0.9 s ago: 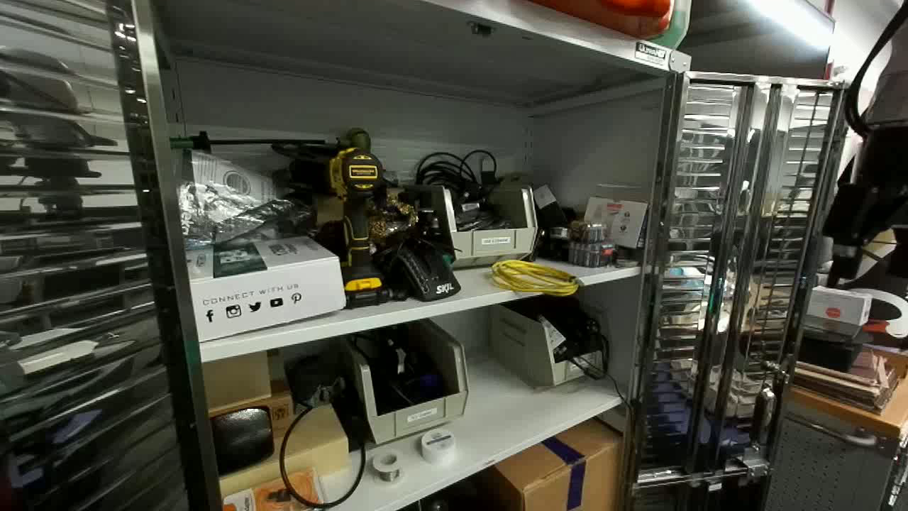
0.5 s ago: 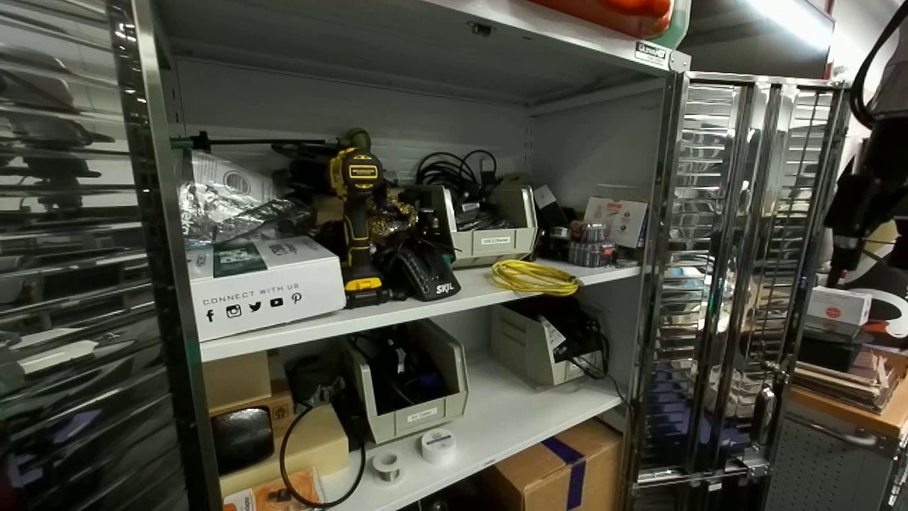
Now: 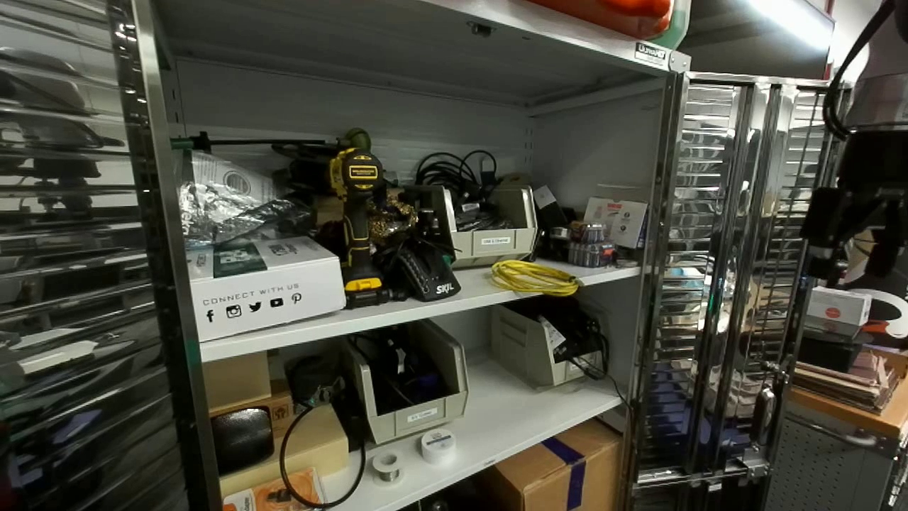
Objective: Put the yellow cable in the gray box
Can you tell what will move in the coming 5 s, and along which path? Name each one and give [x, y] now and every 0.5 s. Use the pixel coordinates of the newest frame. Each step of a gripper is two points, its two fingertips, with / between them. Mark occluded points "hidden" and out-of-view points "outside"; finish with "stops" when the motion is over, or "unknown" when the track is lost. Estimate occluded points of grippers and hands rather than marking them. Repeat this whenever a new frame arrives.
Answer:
coiled yellow cable: [535, 277] [535, 277] [535, 277] [535, 277] [535, 277] [535, 277] [530, 274] [527, 273] [536, 260] [543, 240] [526, 207]
gripper: [877, 276]/[824, 279] [762, 272]/[712, 280] [688, 288]/[635, 287] [652, 276]/[601, 267] [614, 282]/[568, 268] [593, 284]/[549, 270] [574, 287]/[549, 279] [568, 287]/[560, 284] [581, 279]/[572, 278] [590, 256]/[581, 253] [570, 229]/[561, 224]

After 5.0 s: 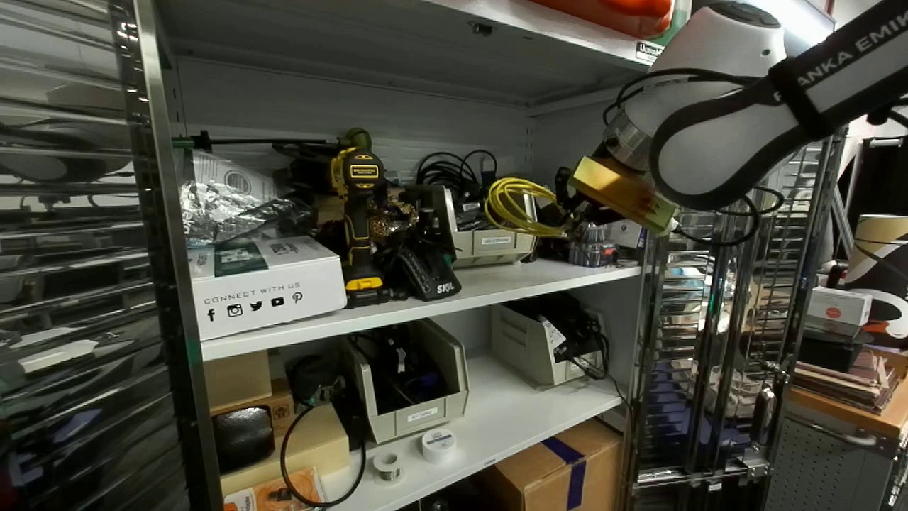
coiled yellow cable: [526, 207] [510, 199] [494, 190] [482, 188] [477, 200] [474, 208] stops
gripper: [570, 229]/[561, 224] [550, 193]/[542, 187] [539, 178]/[532, 174] [516, 215]/[509, 211] [504, 213]/[497, 209] [512, 211]/[490, 199] [532, 221]/[498, 202] [543, 228]/[508, 205] [589, 300]/[547, 282] [648, 389]/[597, 382] [657, 441]/[602, 444]

